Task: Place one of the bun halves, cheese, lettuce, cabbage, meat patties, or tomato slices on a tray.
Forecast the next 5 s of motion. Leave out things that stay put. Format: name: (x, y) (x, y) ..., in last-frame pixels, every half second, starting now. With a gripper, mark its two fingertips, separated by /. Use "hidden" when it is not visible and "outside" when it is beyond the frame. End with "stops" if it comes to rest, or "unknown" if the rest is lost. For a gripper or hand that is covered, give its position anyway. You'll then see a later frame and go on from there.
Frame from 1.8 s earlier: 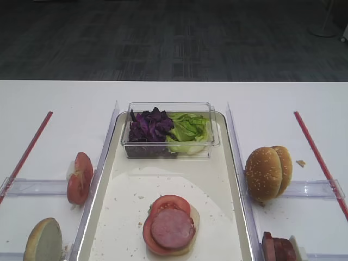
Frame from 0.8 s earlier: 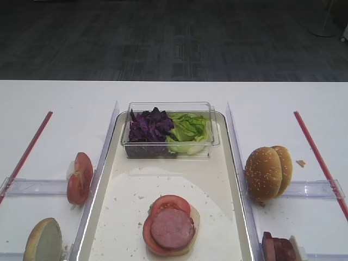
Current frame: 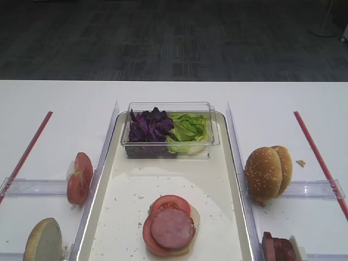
robot's left gripper: outside outside outside outside outside outside/(19, 118) outside/(31, 118) (60, 107)/(90, 107) (122, 116)/(149, 117) (136, 117)/(161, 118) (138, 125)/(162, 125)

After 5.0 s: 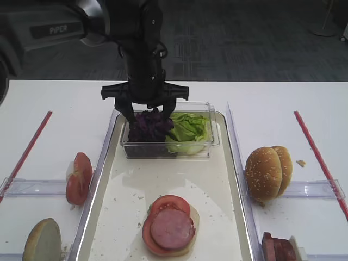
purple cabbage strip: (145, 126) (145, 126) (145, 126) (145, 127) (146, 129) (146, 130) (147, 130) (148, 126) (152, 111) (163, 100) (172, 108)
robot's left gripper: (138, 122)/(161, 122) (139, 130)/(160, 130) (138, 130)/(156, 130) (140, 135)/(153, 135) (143, 135)/(151, 135) (146, 138)/(151, 138) (147, 135)/(149, 135) (147, 133)/(149, 133) (159, 109)/(159, 109) (162, 95)/(162, 95) (181, 116)/(181, 116)

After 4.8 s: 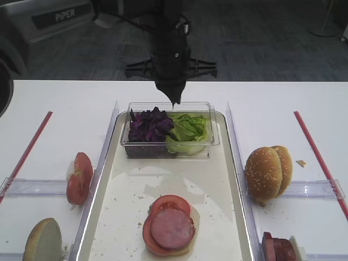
purple cabbage strip: (173, 101) (169, 121) (163, 169) (163, 199) (167, 215) (170, 226) (169, 226) (169, 226) (169, 224) stops
robot's left gripper: (178, 102)/(178, 102) (171, 122)/(171, 122) (166, 167)/(166, 167) (167, 210)/(167, 210) (169, 226)/(169, 226) (176, 229)/(176, 229) (174, 232)/(174, 232) (170, 229)/(176, 230) (164, 226)/(179, 228) (158, 225)/(180, 228) (148, 198)/(182, 203)

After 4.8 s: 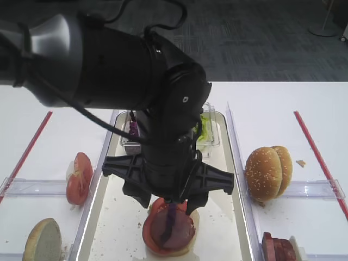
robot's left gripper: (154, 206)/(184, 211) (160, 170)/(197, 175) (175, 125)/(213, 126) (140, 104)/(174, 104) (35, 71)/(66, 70) outside/(24, 67) outside outside outside stops

